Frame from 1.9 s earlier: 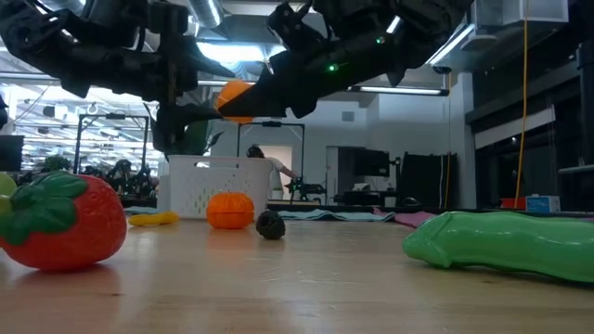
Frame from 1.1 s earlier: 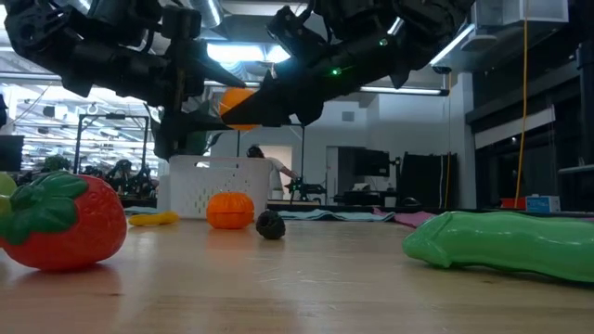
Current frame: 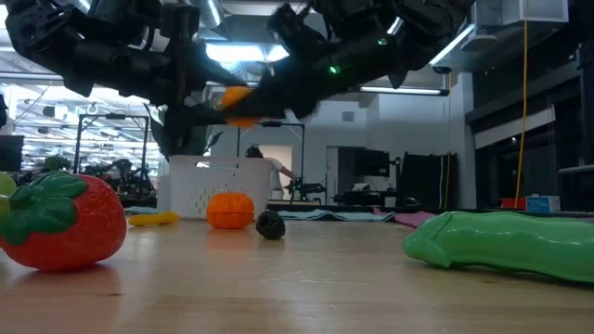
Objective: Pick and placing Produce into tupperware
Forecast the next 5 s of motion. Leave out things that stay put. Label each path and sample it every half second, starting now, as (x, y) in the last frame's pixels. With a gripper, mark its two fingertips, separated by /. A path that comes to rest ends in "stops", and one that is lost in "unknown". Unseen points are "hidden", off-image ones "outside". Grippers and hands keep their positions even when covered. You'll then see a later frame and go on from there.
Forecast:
orange toy fruit: (240, 107) (244, 96) (245, 90) (241, 78) (224, 71) (209, 78) (210, 96) (218, 108) (223, 123) (227, 138) (225, 154)
robot's left gripper: (241, 117)/(245, 89) (244, 107)/(245, 79) (245, 102)/(245, 74) (245, 83)/(240, 58) (225, 78)/(220, 60) (208, 84)/(206, 73) (208, 98)/(210, 91) (219, 110)/(222, 103) (221, 120)/(225, 113) (227, 138)/(231, 134) (229, 151)/(233, 149)
robot's right gripper: (221, 110)/(229, 107) (216, 96)/(225, 95) (228, 125)/(237, 123) (242, 111)/(251, 114) (280, 89)/(287, 98) (299, 84)/(305, 98) (301, 89)/(307, 102) (301, 91)/(309, 103) (302, 94)/(309, 106) (302, 100)/(310, 111) (304, 105)/(311, 115)

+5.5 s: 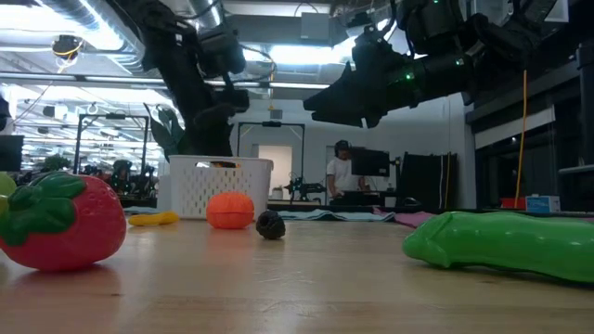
robot's left gripper: (228, 173)/(232, 173) (226, 177)/(232, 178) (229, 149)/(236, 147) (209, 102)/(205, 91) (179, 69)/(159, 51) (155, 52)/(126, 28) (163, 56)/(132, 29) (164, 60)/(134, 32) stops
robot's right gripper: (304, 107)/(311, 117) (304, 107)/(311, 117) (304, 107)/(311, 117) (304, 107)/(310, 114) (304, 101)/(307, 111) (336, 71)/(335, 84) (438, 76)/(418, 102) (536, 65)/(494, 102) outside/(542, 137) outside/(550, 180) (588, 170)/(533, 182)

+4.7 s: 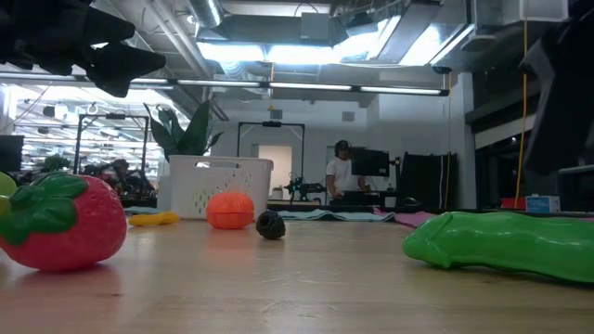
green toy pea pod: (513, 246) (513, 246) (513, 246) (513, 246) (507, 235) (468, 185) (363, 100) (328, 80) (306, 64) (291, 51) (268, 52)
robot's left gripper: (163, 61)/(133, 33) (163, 61)/(133, 33) (163, 62)/(132, 35) (163, 62)/(132, 35) (163, 62)/(132, 35) (163, 62)/(132, 35) (163, 56)/(132, 27) (162, 39)/(131, 10) (163, 39)/(131, 11) (187, 60)/(172, 38) (206, 65)/(197, 43)
robot's right gripper: outside/(550, 180) (559, 177)/(523, 187) (573, 305)/(533, 272) (575, 328)/(540, 295) (572, 323)/(549, 301) (478, 220)/(474, 218) (371, 112)/(376, 117) (328, 103)/(334, 111) (298, 64)/(299, 76) (286, 65)/(287, 76) (261, 71)/(263, 79)

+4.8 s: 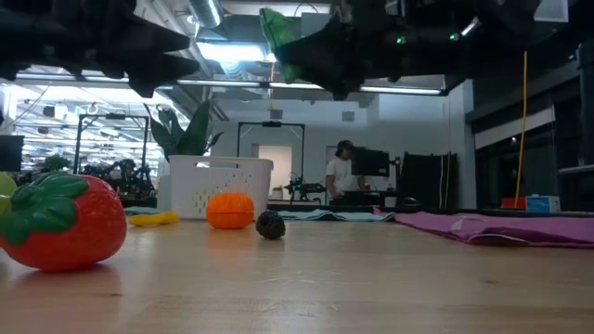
green toy pea pod: (280, 46) (251, 60) (248, 55) (248, 56) (248, 56) (249, 57) (243, 63) (227, 71) (211, 79) (202, 102) (207, 118)
robot's left gripper: (200, 66)/(189, 45) (215, 67)/(208, 45) (259, 66)/(258, 49) (260, 54)/(260, 40) (260, 51)/(260, 44) (260, 52)/(260, 45) (261, 58)/(262, 53) (242, 61)/(243, 56) (222, 71)/(223, 68) (214, 107)/(216, 102) (221, 123)/(222, 119)
robot's right gripper: (275, 56)/(277, 66) (244, 69)/(247, 77) (242, 65)/(244, 73) (241, 66)/(244, 74) (241, 66)/(244, 74) (241, 66)/(244, 79) (241, 73)/(246, 93) (256, 129)/(263, 143) (283, 104)/(286, 118) (324, 80)/(321, 98) (324, 81)/(322, 99)

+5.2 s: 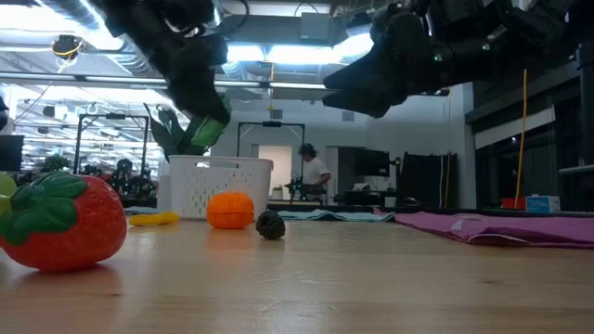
green toy pea pod: (211, 122) (209, 133) (210, 146) (213, 160) hidden hidden hidden hidden hidden hidden hidden
robot's left gripper: (225, 126)/(227, 123) (227, 138)/(227, 136) (226, 149)/(225, 147) (229, 173)/(228, 171) (227, 174)/(226, 171) (233, 158)/(229, 154) (209, 75)/(201, 65) (157, 86)/(140, 72) (91, 125)/(63, 110) (34, 131)/outside (28, 161)/outside
robot's right gripper: (324, 84)/(322, 101) (326, 92)/(324, 109) (327, 93)/(324, 110) (327, 95)/(325, 111) (328, 97)/(325, 113) (328, 98)/(325, 113) (328, 96)/(325, 113) (328, 96)/(326, 116) stops

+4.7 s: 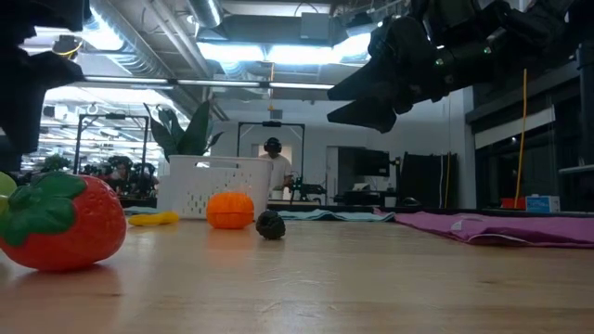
small red toy produce: hidden hidden hidden hidden hidden hidden hidden (102, 94) (140, 84) (171, 85) (179, 94)
robot's left gripper: (29, 153)/outside (29, 161)/outside (23, 161)/outside outside outside outside (54, 153)/(27, 155) (125, 104)/(110, 99) (152, 82)/(140, 75) (181, 91)/(179, 87) (188, 100)/(189, 96)

